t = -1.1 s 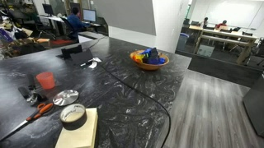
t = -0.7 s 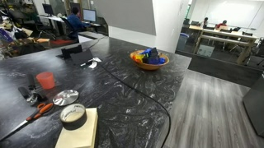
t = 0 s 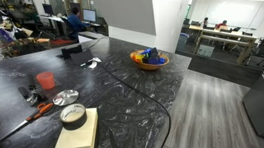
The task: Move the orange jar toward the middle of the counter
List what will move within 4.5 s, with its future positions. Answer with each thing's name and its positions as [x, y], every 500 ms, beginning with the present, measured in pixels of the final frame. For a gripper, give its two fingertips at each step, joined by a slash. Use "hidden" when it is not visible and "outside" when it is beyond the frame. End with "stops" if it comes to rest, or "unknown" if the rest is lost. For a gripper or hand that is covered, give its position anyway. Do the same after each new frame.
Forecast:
coffee creamer jar with orange lid: hidden hidden hidden hidden hidden [10, 121] [36, 83] [71, 72] [79, 81] [83, 87]
black robot gripper: outside outside outside outside outside outside [19, 81]/[27, 70] [65, 68]/[67, 59] [75, 76]/[77, 68] [79, 82]/[81, 74]

